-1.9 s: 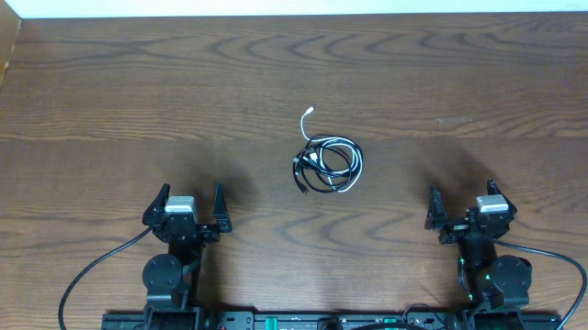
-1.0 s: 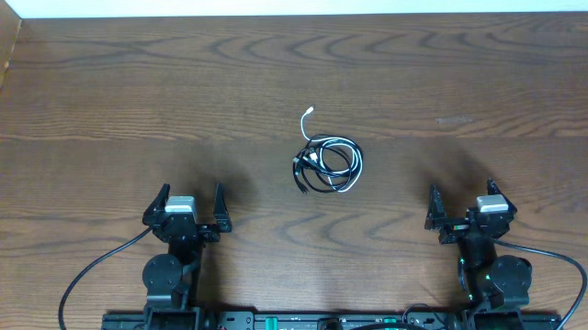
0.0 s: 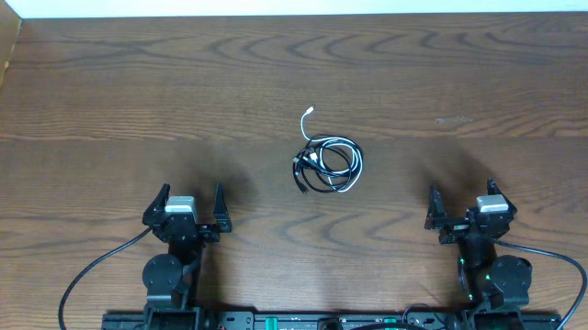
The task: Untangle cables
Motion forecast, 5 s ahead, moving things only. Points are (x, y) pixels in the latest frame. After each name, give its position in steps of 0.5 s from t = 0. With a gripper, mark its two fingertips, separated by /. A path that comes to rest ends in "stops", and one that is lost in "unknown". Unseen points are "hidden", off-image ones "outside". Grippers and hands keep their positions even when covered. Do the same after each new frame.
white cable: (334, 156) (334, 156) (334, 156) (334, 156) (334, 156) (334, 156) (334, 156) (334, 156) (334, 156) (337, 151) (348, 143)
long black cable: (327, 165) (327, 165) (327, 165) (327, 165) (327, 165) (327, 165) (327, 165) (327, 166) (327, 166) (329, 163) (337, 154)
short black cable: (323, 167) (323, 167) (323, 167) (323, 167) (323, 167) (323, 166) (322, 166) (322, 166) (322, 166) (325, 164) (337, 158)
robot's left gripper: (169, 187)/(218, 186) (169, 187)/(218, 186) (174, 195)/(219, 190) (180, 190)/(224, 183) (184, 203)/(229, 194) (193, 183)/(237, 176) (202, 133)/(250, 130) (279, 134)/(320, 143) (326, 164)/(359, 179) (353, 186)/(354, 187) (361, 131)/(363, 131)
robot's right gripper: (434, 186)/(485, 182) (434, 186)/(485, 182) (434, 188)/(484, 185) (430, 172)/(480, 169) (422, 166)/(469, 164) (414, 160)/(459, 156) (413, 159)/(458, 155) (413, 159)/(459, 155) (425, 159)/(472, 160) (425, 159)/(473, 160) (413, 150)/(458, 149)

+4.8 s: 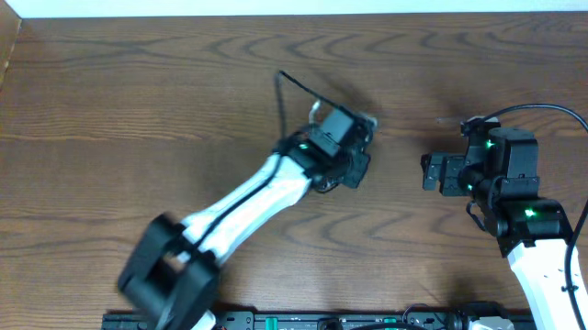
white cable: (340, 145) (360, 140) (375, 136) (367, 142) (340, 151) (321, 145) (318, 144) (324, 145) stops
long black cable: (331, 158) (348, 149) (360, 146) (351, 154) (323, 161) (311, 157) (297, 159) (290, 161) stops
short black cable: (329, 161) (348, 152) (366, 145) (380, 150) (391, 159) (407, 160) (361, 168) (322, 171) stops
robot's left gripper: (358, 160)/(359, 161) (363, 130)/(364, 131) (381, 130)/(382, 131) (319, 135)/(320, 136) (257, 126)/(259, 126) (220, 115)/(222, 115) (250, 118)/(254, 117) (252, 128)/(285, 125) (282, 122)/(317, 130) (311, 93)/(345, 104) (331, 122)/(360, 135)
robot's right gripper: (424, 157)/(471, 158) (394, 145)/(432, 139) (380, 134)/(399, 130) (411, 151)/(411, 151) (447, 160)/(447, 160) (478, 170)/(478, 170) (451, 149)/(462, 154) (414, 149)/(440, 154) (415, 160)/(445, 165) (420, 167)/(454, 173) (421, 168)/(455, 173)

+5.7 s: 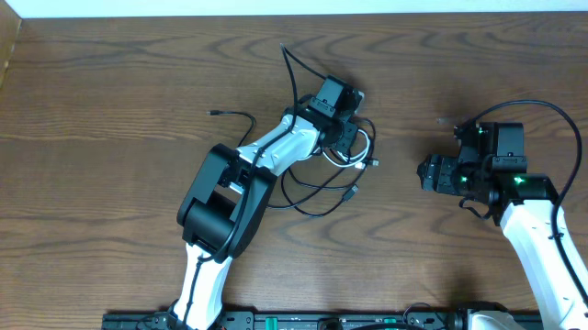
white cable: (329, 147) (343, 142) (356, 145) (368, 153) (380, 161) (392, 166) (374, 160) (362, 156) stops
long black cable: (298, 164) (303, 161) (313, 164) (326, 172) (338, 179) (347, 187) (342, 185) stops
short black cable: (325, 173) (339, 173) (351, 174) (361, 178) (373, 181) (393, 185) (381, 177) (372, 172) stops
robot's left gripper: (343, 133)/(347, 135) (357, 113)/(359, 113) (365, 134)/(367, 134) (378, 134)/(379, 135) (379, 144)/(381, 145) (323, 139)/(324, 139) (305, 134)/(306, 135) (290, 135)/(317, 141) (285, 145)/(311, 153) (271, 159)/(297, 168) (269, 171)/(294, 180)
robot's right gripper: (421, 168)/(455, 174) (406, 161)/(440, 165) (392, 142)/(413, 139) (400, 138)/(416, 139) (399, 147)/(399, 147) (444, 165)/(444, 165) (393, 139)/(403, 138) (415, 157)/(438, 162) (399, 149)/(420, 153) (383, 148)/(397, 154) (373, 143)/(378, 146)

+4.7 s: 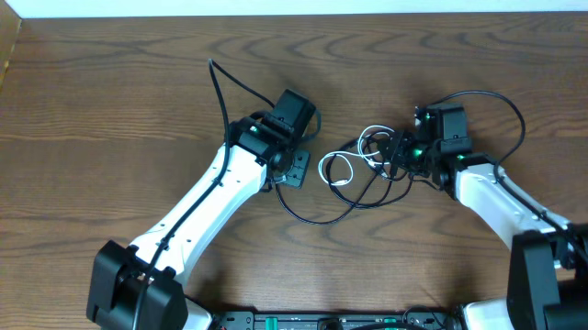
white cable: (362, 156) (361, 156) (365, 145) (373, 123) (387, 115) (385, 113) (378, 113) (376, 113) (403, 101) (424, 93) (420, 98)
long black cable: (338, 183) (338, 183) (335, 179) (329, 170) (328, 166) (328, 165) stops
short black cable: (372, 172) (372, 172) (370, 167) (366, 157) (369, 151) (369, 147) (369, 145) (368, 145) (364, 146) (365, 147) (369, 149)
robot's left gripper: (270, 164)/(295, 173) (267, 176)/(292, 185) (270, 182)/(295, 188) (274, 181)/(299, 186) (285, 177)/(312, 182) (322, 178)/(354, 186) (320, 159)/(353, 168) (339, 166)/(362, 172) (297, 176)/(300, 176) (308, 169)/(335, 170) (348, 172)/(372, 179)
robot's right gripper: (380, 144)/(391, 151) (369, 137)/(369, 137) (352, 133)/(352, 133) (377, 82)/(377, 82) (394, 76)/(394, 76) (395, 74)/(395, 74) (395, 74)/(395, 74) (395, 73)/(395, 73) (453, 51)/(453, 51) (468, 52)/(468, 52) (465, 56)/(465, 56)

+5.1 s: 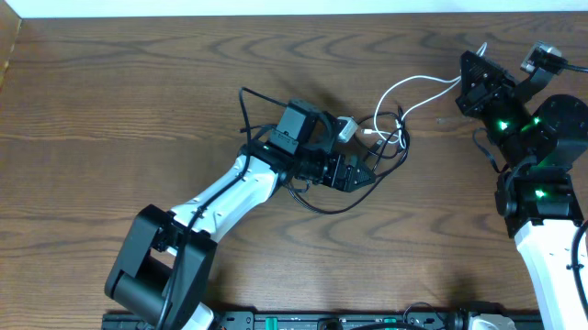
white cable: (419, 99) (418, 99) (416, 100) (435, 110) (529, 129) (515, 163) (513, 170) (535, 177) (552, 186) (568, 194) hidden
long black cable: (333, 167) (334, 167) (336, 166) (303, 182) (290, 181) (291, 182) (292, 183) (292, 183) (292, 183) (292, 183) (293, 162)
short black cable: (370, 149) (371, 150) (371, 153) (344, 171) (335, 175) (336, 175) (337, 175) (337, 175) (337, 175) (337, 175) (332, 175)
robot's left gripper: (350, 171)/(375, 179) (358, 159)/(388, 173) (357, 169)/(359, 170) (285, 179)/(287, 179) (261, 175)/(263, 175) (281, 179)/(282, 179) (284, 181)/(285, 181) (283, 182)/(285, 182) (283, 183)/(285, 183) (283, 182)/(285, 182) (300, 112)/(302, 113)
robot's right gripper: (465, 56)/(465, 56) (465, 56)/(465, 56) (463, 57)/(463, 57) (520, 61)/(520, 61) (576, 91)/(576, 91) (562, 114)/(562, 114) (586, 138)/(586, 138) outside outside (559, 136)/(586, 164) (447, 125)/(472, 133)

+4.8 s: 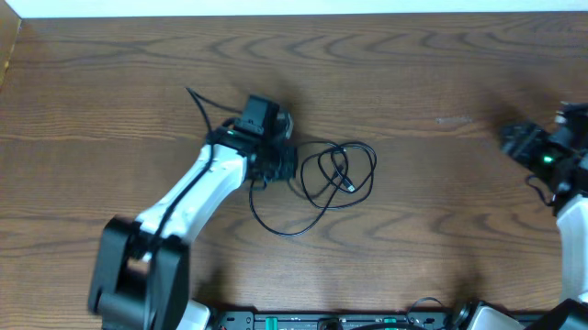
long black cable: (292, 182) (294, 133) (294, 133) (292, 134) (293, 136) (290, 140) (283, 136) (299, 131) (295, 154) (308, 159) (338, 151)
short black cable: (337, 175) (323, 175) (323, 175) (323, 175) (322, 175) (322, 175) (347, 160) (381, 144) (445, 117) (444, 138) (491, 126)
robot's left gripper: (293, 163)/(294, 163) (294, 98)/(296, 99) (296, 94)/(298, 95) (296, 96)/(298, 96) (296, 97)/(298, 98) (283, 103)/(284, 103) (209, 104)/(211, 104) (196, 105)/(198, 104) (187, 110)/(189, 109) (222, 133)/(224, 133) (281, 145)/(283, 145)
robot's right gripper: (496, 126)/(519, 140) (387, 137)/(413, 135) (340, 154)/(361, 147) (325, 142)/(346, 158) (327, 141)/(334, 148) (337, 147)/(337, 147) (400, 158)/(400, 158) (437, 137)/(437, 137) (489, 86)/(489, 86) (482, 122)/(482, 122) outside

